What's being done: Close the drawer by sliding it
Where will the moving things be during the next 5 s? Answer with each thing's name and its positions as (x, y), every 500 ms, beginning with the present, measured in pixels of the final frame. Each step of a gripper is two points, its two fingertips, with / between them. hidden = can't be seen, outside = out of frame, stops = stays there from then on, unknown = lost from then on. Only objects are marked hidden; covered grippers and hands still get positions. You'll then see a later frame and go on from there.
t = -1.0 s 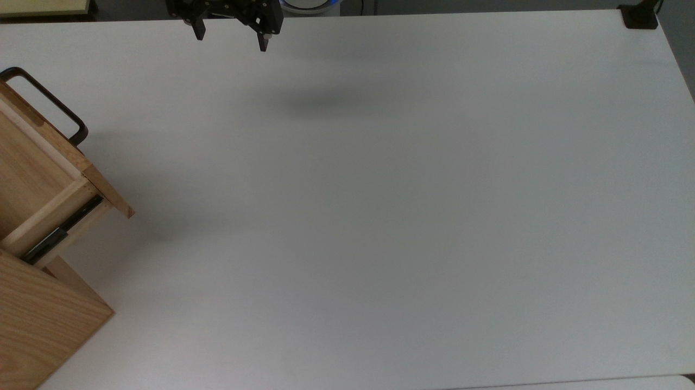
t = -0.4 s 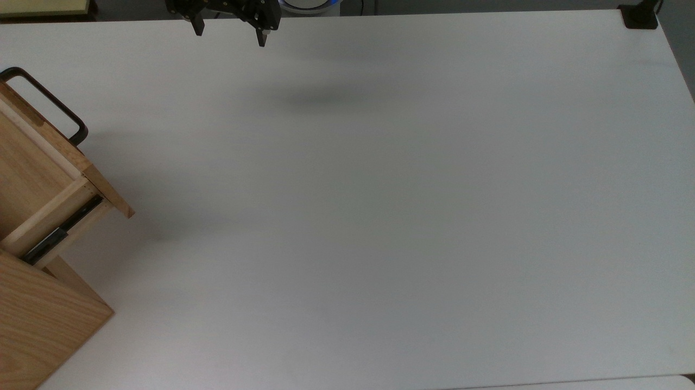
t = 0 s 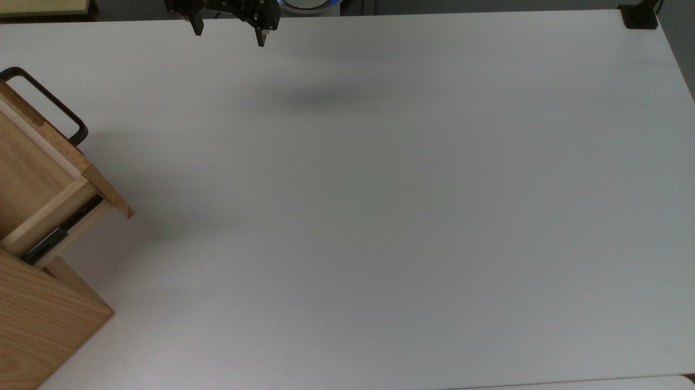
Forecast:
wooden drawer with black handle: (47, 171) (47, 171) (47, 171) (47, 171) (47, 171) (43, 179) (28, 213) (21, 240) (18, 251) stops
gripper: (204, 34)/(261, 45) (212, 32)/(255, 41) (227, 36)/(238, 40) (163, 57)/(172, 63) (126, 113)/(133, 120) (80, 137)/(87, 144) (28, 159)/(34, 168) outside/(3, 188) outside (42, 151)/(52, 161) (163, 46)/(204, 63)

